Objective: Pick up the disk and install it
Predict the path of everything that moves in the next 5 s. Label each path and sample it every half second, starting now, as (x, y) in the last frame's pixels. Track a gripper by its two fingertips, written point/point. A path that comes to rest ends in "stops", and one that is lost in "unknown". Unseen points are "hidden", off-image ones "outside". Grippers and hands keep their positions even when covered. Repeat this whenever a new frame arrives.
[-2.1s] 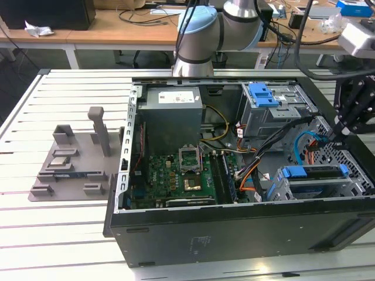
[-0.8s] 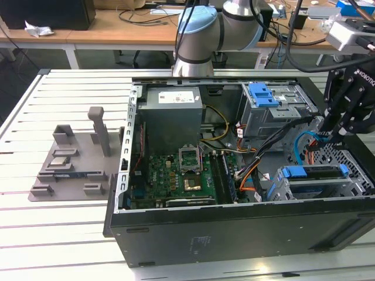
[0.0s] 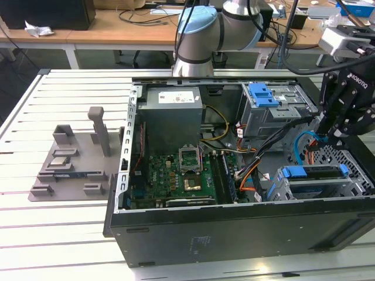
power cable with red and orange wires: (311, 150) (311, 150) (311, 149) (311, 149) (312, 151) (313, 154) (315, 156) stops
gripper: (323, 133)/(331, 143) (322, 134)/(330, 144) (324, 137)/(328, 142) (325, 138)/(327, 141) (327, 141)/(329, 143) (330, 149)/(333, 152) (332, 155)/(334, 158) (332, 158)/(334, 161) (332, 160)/(334, 163) stops

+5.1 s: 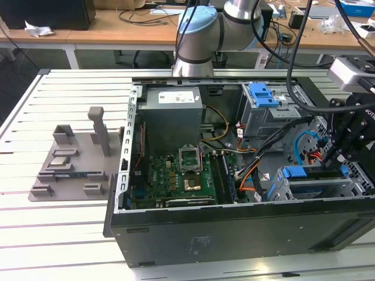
gripper: (331, 162)/(333, 165) (331, 162)/(333, 165) (331, 160)/(333, 163) (330, 160)/(333, 164) (330, 161)/(332, 165) (329, 163)/(331, 166) (329, 163)/(331, 166) (329, 158)/(335, 167) (336, 150)/(338, 153) (341, 143)/(341, 143) (341, 143)/(342, 143)

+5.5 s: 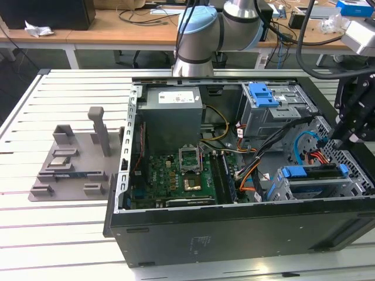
gripper: (337, 138)/(344, 147) (333, 136)/(339, 145) (328, 135)/(335, 144) (323, 136)/(330, 145) (322, 138)/(329, 147) (324, 141)/(327, 144) (325, 143)/(327, 146) (326, 148)/(328, 151) (323, 155)/(325, 158) (323, 157)/(325, 160) (323, 158)/(325, 161)

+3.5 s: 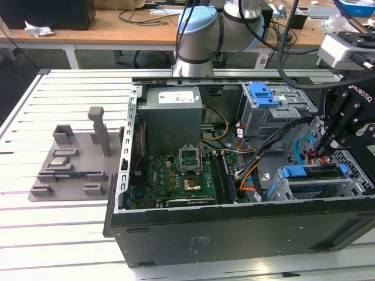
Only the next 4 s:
gripper: (326, 148)/(328, 151) (323, 155)/(325, 158) (323, 157)/(325, 160) (323, 158)/(325, 161) (323, 160)/(325, 163) (323, 161)/(325, 164) (322, 162)/(324, 165) (321, 164)/(323, 166) (320, 162)/(324, 168)

